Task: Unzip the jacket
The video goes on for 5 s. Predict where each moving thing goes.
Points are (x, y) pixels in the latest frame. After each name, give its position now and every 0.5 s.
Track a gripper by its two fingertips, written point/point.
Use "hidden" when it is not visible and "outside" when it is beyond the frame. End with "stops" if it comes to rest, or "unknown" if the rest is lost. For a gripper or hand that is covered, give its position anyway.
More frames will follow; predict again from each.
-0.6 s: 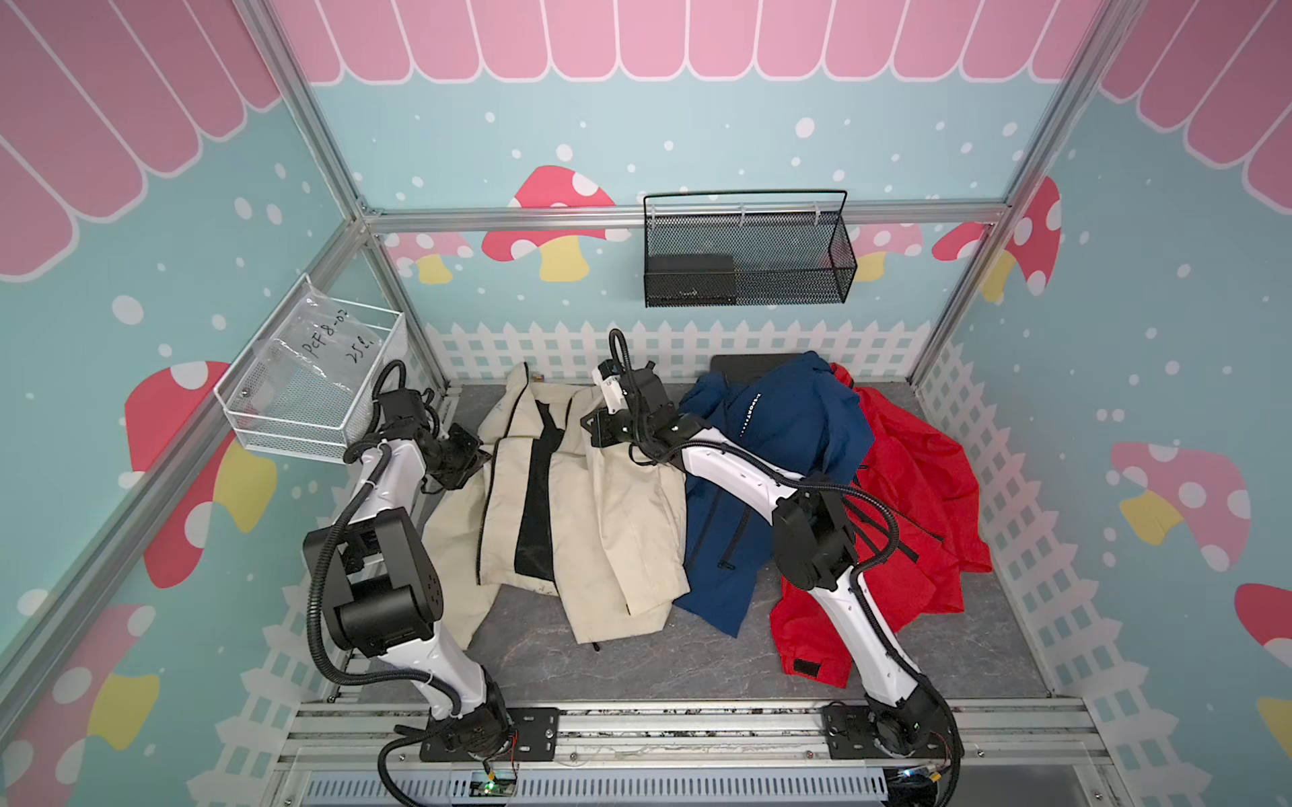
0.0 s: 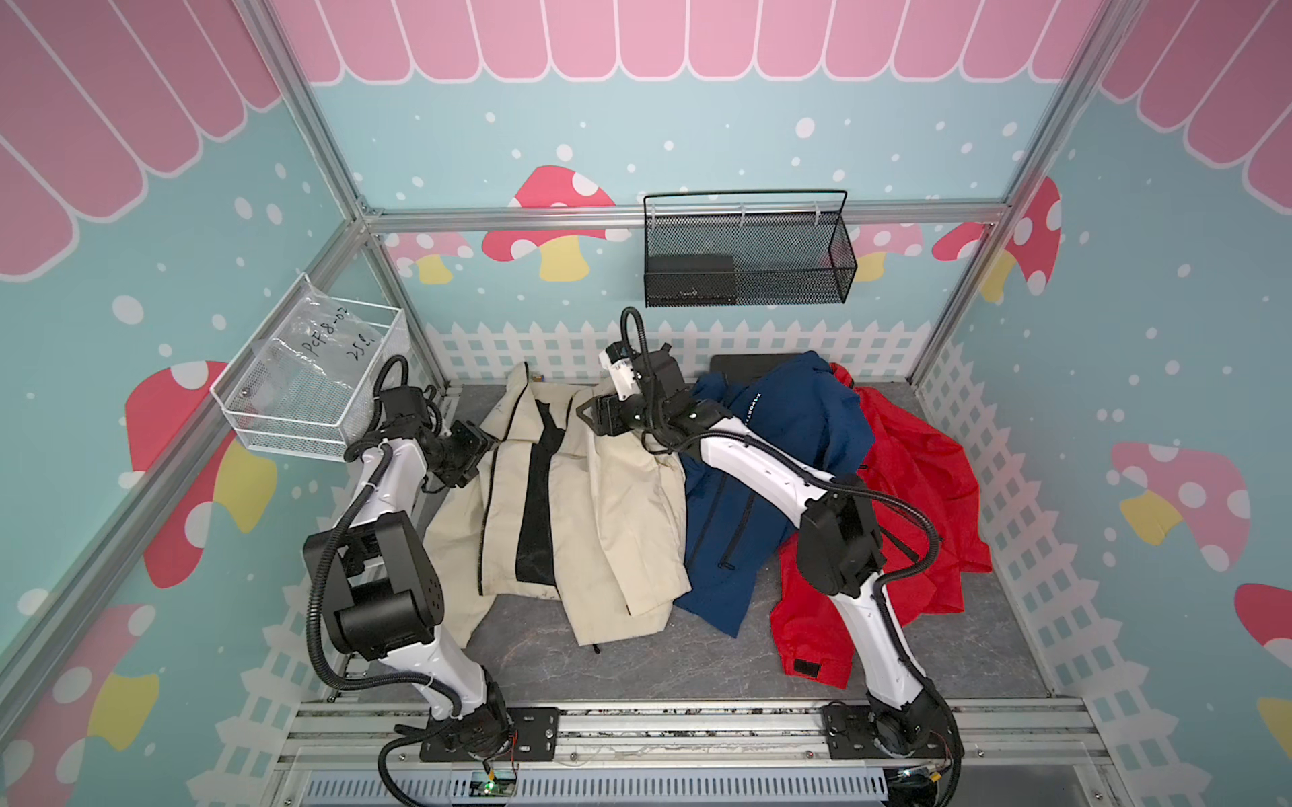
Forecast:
robot's left gripper: (479, 465)/(494, 441) (472, 440)/(496, 414) (498, 454)/(540, 432) (475, 470)/(524, 452) (465, 484)/(516, 467) (467, 458)/(520, 445) (475, 463)/(527, 454) (486, 492)/(536, 483) (484, 481)/(534, 470) stops
robot's right gripper: (578, 410)/(603, 403) (677, 385)/(710, 376) (768, 422)/(811, 411) (873, 425)/(921, 429) (862, 485)/(910, 489) (846, 487)/(897, 488) (836, 490)/(887, 487) stops

